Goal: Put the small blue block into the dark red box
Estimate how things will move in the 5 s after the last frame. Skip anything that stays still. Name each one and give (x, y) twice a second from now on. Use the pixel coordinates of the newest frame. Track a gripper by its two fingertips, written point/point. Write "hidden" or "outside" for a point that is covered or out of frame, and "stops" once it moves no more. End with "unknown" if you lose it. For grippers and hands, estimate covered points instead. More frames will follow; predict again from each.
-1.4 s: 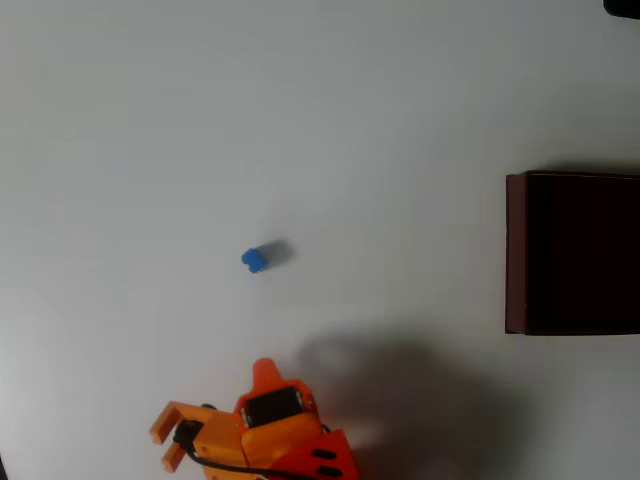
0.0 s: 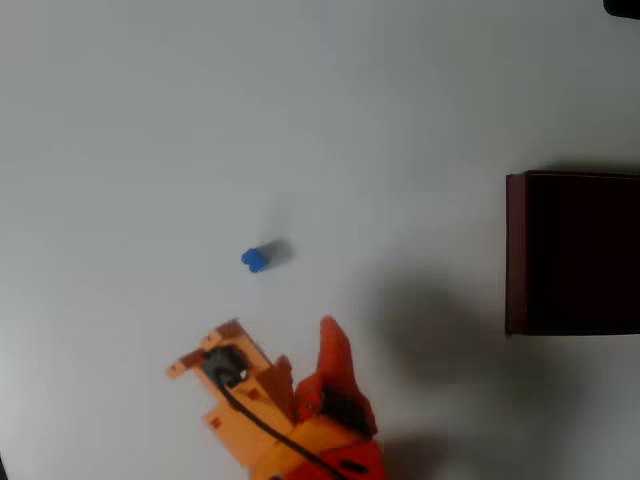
orange robot gripper: (283, 357)/(328, 318) (266, 327)/(311, 288) (250, 296)/(293, 258) (243, 281)/(285, 243) (244, 275)/(281, 241) (247, 272)/(268, 252) (252, 270)/(268, 255) (456, 304)/(470, 290) (491, 288)/(511, 266) (527, 271)/(553, 243) (431, 307)/(447, 289)

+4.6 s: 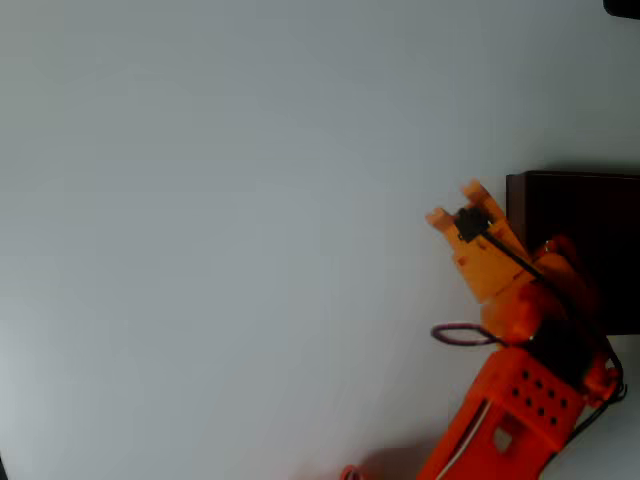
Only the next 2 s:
orange robot gripper: (534, 268)/(561, 238) (405, 316)/(419, 302) (276, 360)/(280, 355) (239, 374)/(243, 369) (235, 376)/(239, 371)

